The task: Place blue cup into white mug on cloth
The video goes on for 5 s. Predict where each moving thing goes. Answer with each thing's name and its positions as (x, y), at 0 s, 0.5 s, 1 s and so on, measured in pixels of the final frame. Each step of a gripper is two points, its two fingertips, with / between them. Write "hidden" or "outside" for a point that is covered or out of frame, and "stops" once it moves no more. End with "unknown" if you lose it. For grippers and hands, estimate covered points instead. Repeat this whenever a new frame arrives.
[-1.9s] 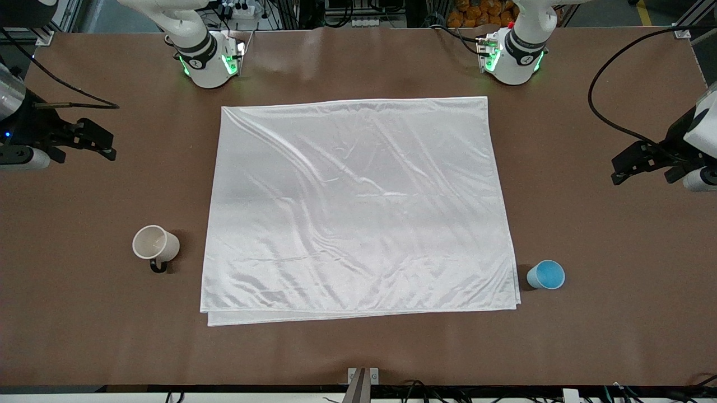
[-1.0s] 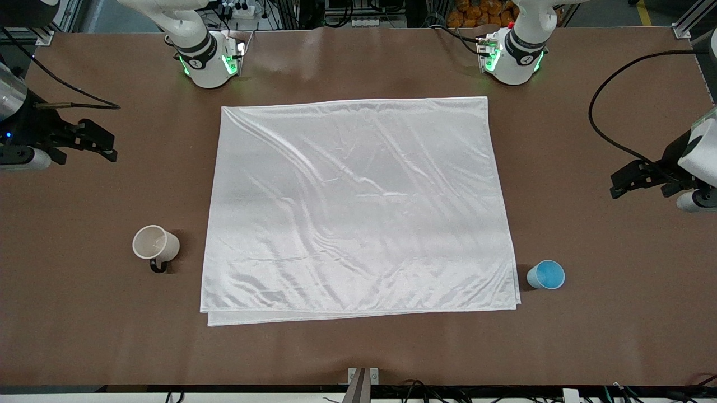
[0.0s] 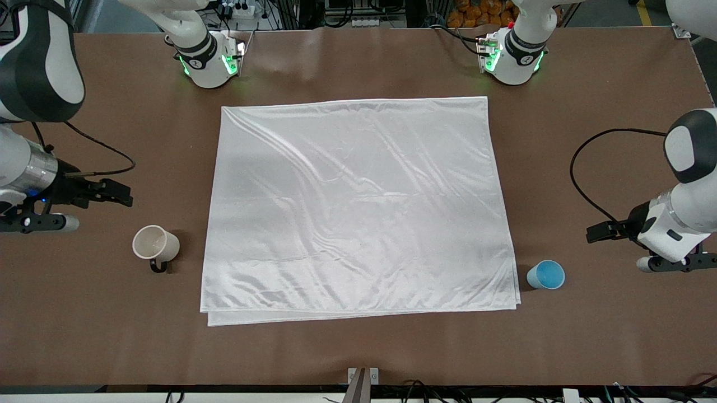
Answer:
white mug: (156, 245) (156, 245) (156, 245) (156, 245) (156, 245) (155, 243) (154, 241) (159, 238) (192, 233) (249, 224) (285, 214)
left gripper: (131, 205)/(129, 193) (141, 232)/(139, 222) (151, 250)/(149, 240) (166, 259)/(164, 247) (169, 260)/(167, 249) (166, 263)/(163, 252) (164, 263)/(161, 254) (170, 261)/(168, 251) (202, 256)/(202, 246) (261, 244)/(261, 235) (298, 233)/(298, 225)
right gripper: (589, 242)/(587, 229) (575, 253)/(574, 241) (568, 264)/(566, 252) (559, 276)/(557, 264) (551, 276)/(550, 265) (547, 278)/(546, 267) (544, 279)/(543, 269) (546, 280)/(544, 269) (550, 280)/(548, 269) stops

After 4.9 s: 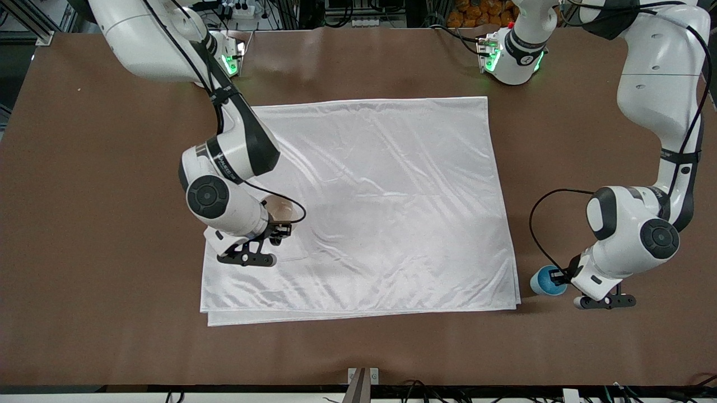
white mug: (277, 215) (319, 209) (336, 206) (350, 204) stops
blue cup: (549, 281) (551, 279) (538, 264) (525, 251) (517, 243) (495, 229) (432, 205) (392, 189) (363, 182) (352, 186) (350, 194)
left gripper: (289, 234)/(289, 226) (332, 227)/(332, 219) (348, 223)/(348, 214) (361, 220)/(362, 211) (361, 223)/(362, 213) (351, 237)/(351, 226) (304, 253)/(306, 243) (268, 259)/(269, 249) (231, 257)/(230, 247) (212, 235)/(211, 224) (199, 206)/(199, 194)
right gripper: (553, 283)/(550, 273) (558, 280)/(553, 268) (545, 266)/(540, 251) (534, 253)/(529, 237) (525, 245)/(519, 228) (503, 231)/(496, 215) (437, 204)/(430, 189) (395, 193)/(390, 180) (363, 187)/(360, 177) (352, 191)/(349, 181) (350, 198)/(348, 188)

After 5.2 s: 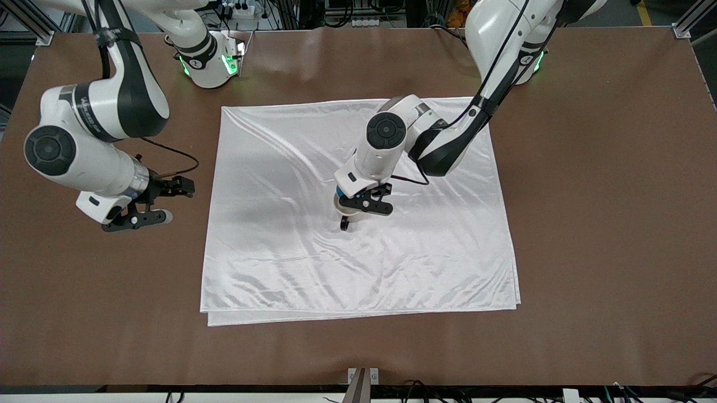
left gripper: (193, 196)/(193, 184) (169, 166)/(169, 151) (136, 154)/(134, 138) (119, 142)/(117, 125) (92, 147)/(90, 129) (92, 153)/(90, 135) stops
right gripper: (350, 201)/(347, 191) (348, 203)/(346, 193) (347, 205)/(345, 193) (353, 204)/(347, 188) (420, 206)/(410, 189) (495, 207)/(487, 189) (550, 207)/(543, 189) (586, 204)/(580, 186) (603, 203)/(598, 185) (584, 185)/(583, 166) (587, 175)/(586, 154)

